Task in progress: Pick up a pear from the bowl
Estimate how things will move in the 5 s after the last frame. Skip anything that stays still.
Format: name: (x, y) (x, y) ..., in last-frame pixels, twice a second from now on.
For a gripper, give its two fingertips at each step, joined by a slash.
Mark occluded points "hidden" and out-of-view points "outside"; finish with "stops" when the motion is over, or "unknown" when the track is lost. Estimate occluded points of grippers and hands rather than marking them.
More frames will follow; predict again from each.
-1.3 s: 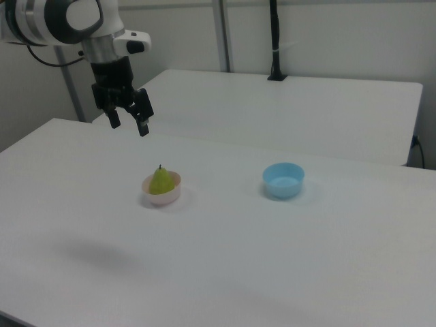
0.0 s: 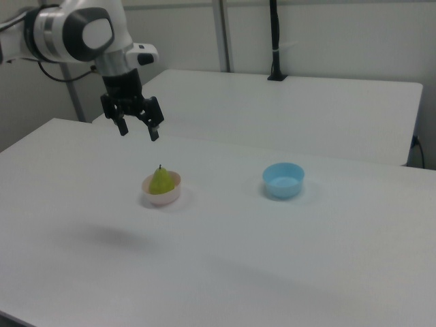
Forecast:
green pear: (161, 184) (161, 184) (161, 184) (161, 184) (161, 184) (161, 184) (161, 183) (163, 169) (165, 152) (178, 148) (207, 162)
gripper: (155, 139)/(127, 135) (163, 152)/(135, 150) (169, 169)/(142, 166) (172, 179)/(147, 176) (174, 183)/(149, 180) (174, 185)/(150, 183) (171, 185)/(154, 183) (169, 180)/(153, 178) (164, 159)/(147, 157) (190, 143)/(173, 141) (219, 162)/(201, 160)

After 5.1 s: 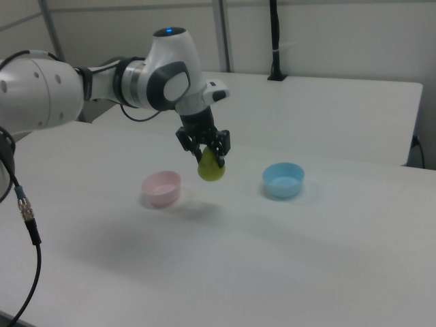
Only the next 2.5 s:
green pear: (211, 164) (223, 181) (226, 190) stops
gripper: (222, 165)/(203, 163) (234, 182)/(215, 180) (236, 191)/(217, 188) (240, 182)/(212, 179) (208, 145)/(178, 142) (167, 126)/(136, 124)

